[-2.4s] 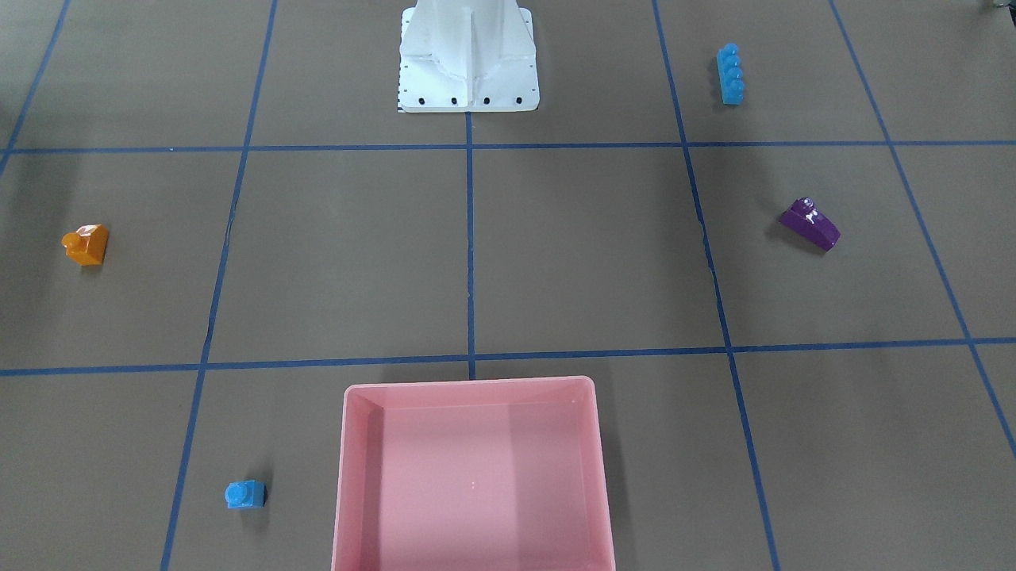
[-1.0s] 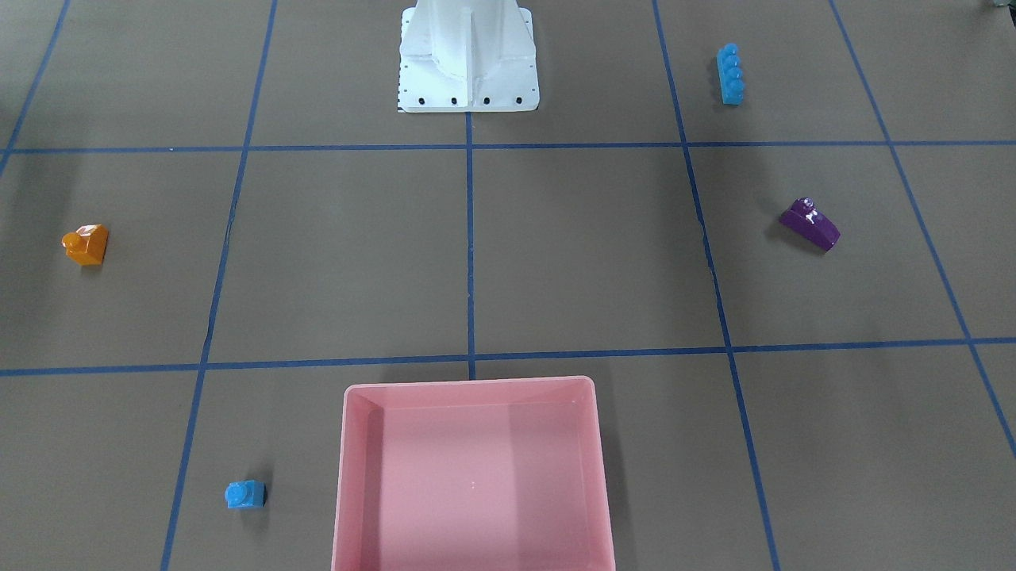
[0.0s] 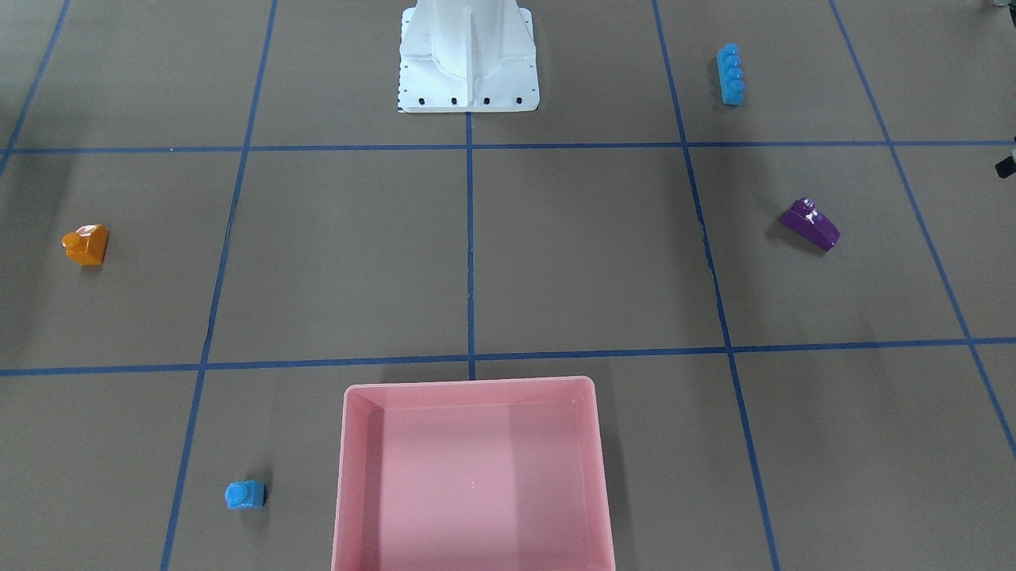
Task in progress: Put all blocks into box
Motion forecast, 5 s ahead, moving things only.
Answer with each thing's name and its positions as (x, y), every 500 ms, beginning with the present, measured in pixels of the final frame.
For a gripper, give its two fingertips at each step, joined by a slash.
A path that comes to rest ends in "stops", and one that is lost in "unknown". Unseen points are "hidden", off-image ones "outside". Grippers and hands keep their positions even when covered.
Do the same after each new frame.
orange block: (87, 244) (87, 244) (87, 244) (88, 245) (93, 251) (114, 279) (135, 307) (196, 347) (301, 400) (406, 453) (468, 473)
robot's left gripper: outside/(998, 174) outside/(996, 174) outside/(996, 173) outside/(996, 173) outside/(988, 168) outside/(989, 169) (995, 192)/(951, 188) (922, 203)/(880, 218) (865, 206)/(828, 228) (856, 200)/(821, 224) (844, 199)/(811, 226)
robot's right gripper: outside (8, 237)/outside (92, 252)/(36, 267) (117, 257)/(62, 267) (111, 256)/(78, 262) (108, 245)/(88, 249) (133, 287)/(112, 291) (220, 358)/(195, 357) (365, 441)/(339, 436) (445, 468)/(420, 461) (465, 472)/(413, 456)

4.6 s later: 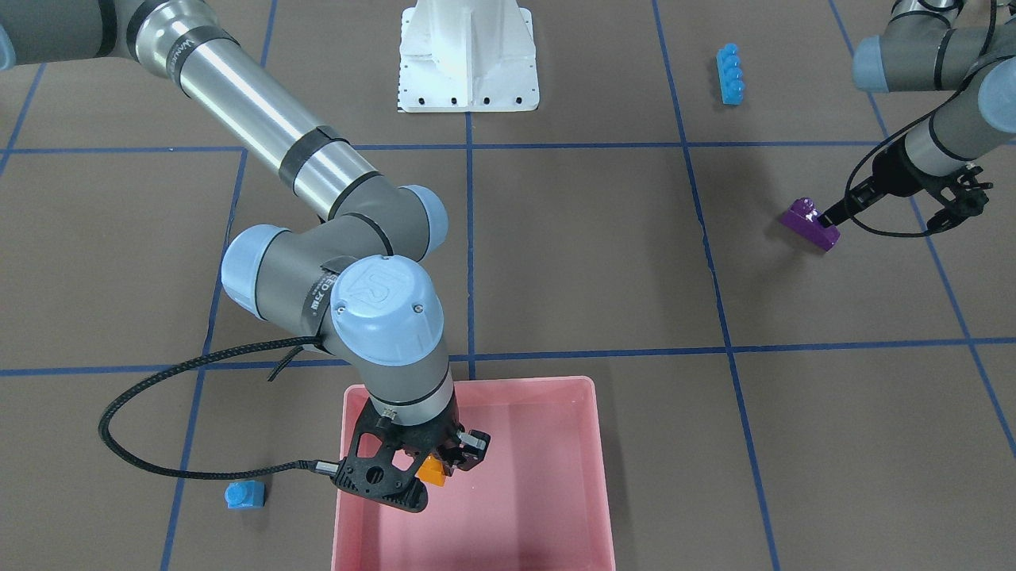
orange block: (432, 466) (480, 474) (497, 477) (497, 477) (497, 477) (497, 477) (497, 477) (494, 477) (479, 477) stops
purple block: (810, 225) (810, 225) (792, 229) (765, 235) (738, 241) (671, 297) (598, 378) (553, 443) (565, 443) stops
robot's left gripper: (856, 198)/(821, 223) (841, 200)/(808, 227) (837, 208)/(806, 233) (821, 216)/(805, 229) (765, 227)/(753, 236) (676, 287)/(661, 296) (601, 391)/(582, 405) (555, 443)/(533, 459) (553, 432)/(492, 468) (566, 367)/(500, 401) (664, 259)/(606, 273)
robot's right gripper: (450, 468)/(425, 460) (470, 474)/(404, 455) (448, 487)/(379, 466) (382, 486)/(314, 467) (266, 476)/(199, 463) (128, 447)/(63, 439) outside outside outside outside outside

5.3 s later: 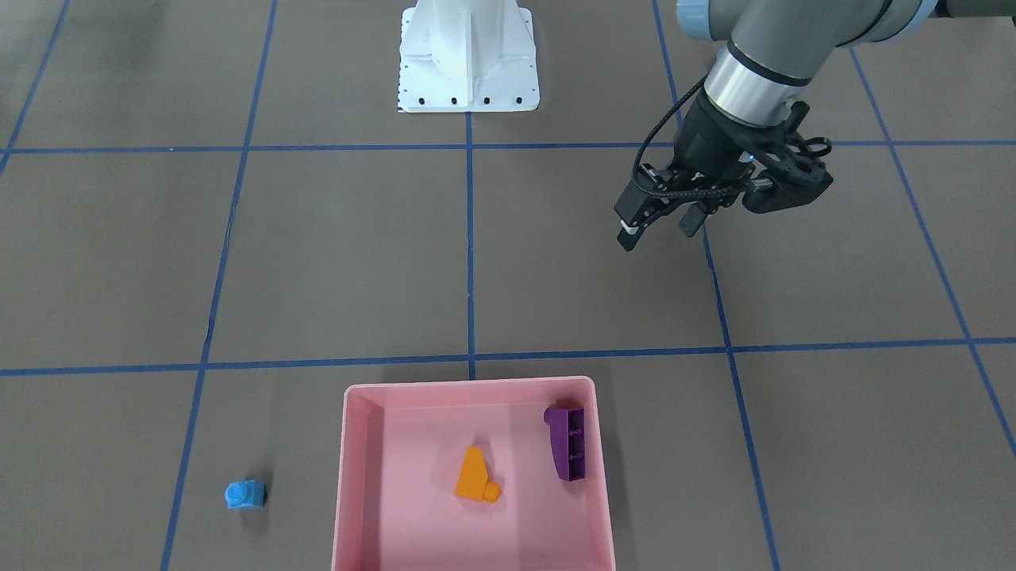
green block: hidden hidden hidden hidden hidden hidden (310, 408) (378, 439) (429, 471) (416, 487) (404, 504)
long blue block: hidden hidden (730, 75) (730, 75) (730, 75) (729, 75) (729, 75) (728, 74) (709, 95) (662, 152) (615, 208)
robot's left gripper: (683, 236)/(627, 247) (751, 205)/(698, 213) (782, 137)/(728, 139) (786, 107)/(734, 104) (761, 107)/(715, 102) (747, 97)/(704, 93) (746, 90)/(712, 87) (736, 89)/(720, 88) (727, 77)/(711, 76) (708, 79)/(692, 76) (637, 195)/(618, 194)
robot's right gripper: outside outside outside outside outside (156, 368)/(130, 363) (291, 406)/(263, 398) (412, 466)/(386, 457) (460, 480)/(418, 466) (363, 523)/(296, 492) (194, 527)/(132, 502)

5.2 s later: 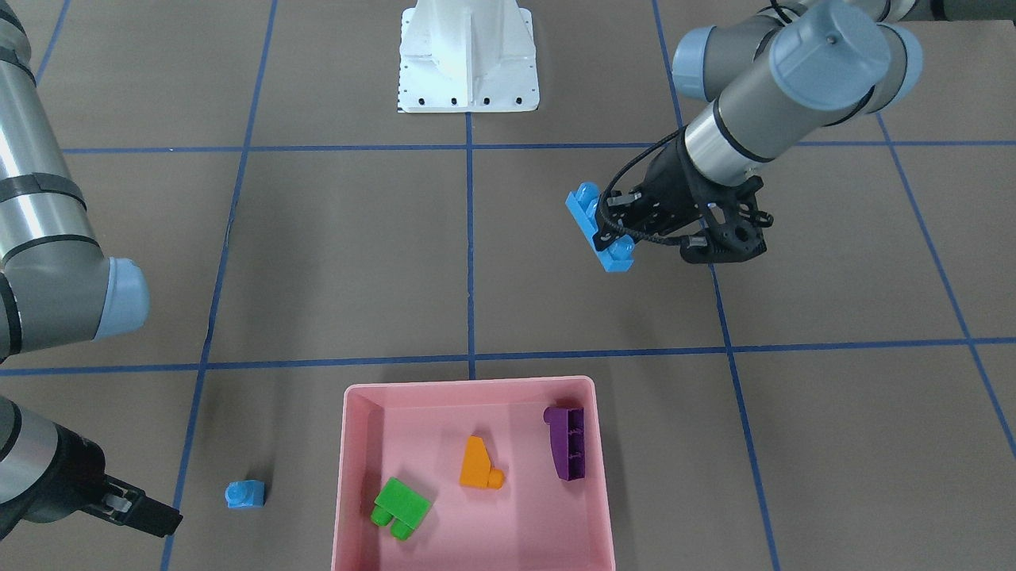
long blue block: (600, 227) (568, 415) (542, 457) (518, 484) (537, 487) (554, 490) stops
small blue block: (244, 495) (244, 495) (244, 495) (245, 495) (252, 523) (271, 545) (388, 508) (403, 471) (418, 434) stops
robot's left gripper: (620, 248)/(599, 248) (595, 430)/(568, 438) (560, 502)/(534, 514) (545, 497)/(503, 513) (559, 492)/(484, 519) (675, 469)/(607, 486) (849, 428)/(789, 428) outside/(956, 351) outside outside outside
robot's right gripper: (176, 525)/(116, 499) (216, 517)/(159, 490) (261, 499)/(202, 483) (269, 493)/(212, 483) (263, 501)/(240, 497) (294, 542)/(267, 535) (406, 506)/(375, 498) (394, 469)/(323, 450) (176, 386)/(103, 376) outside outside

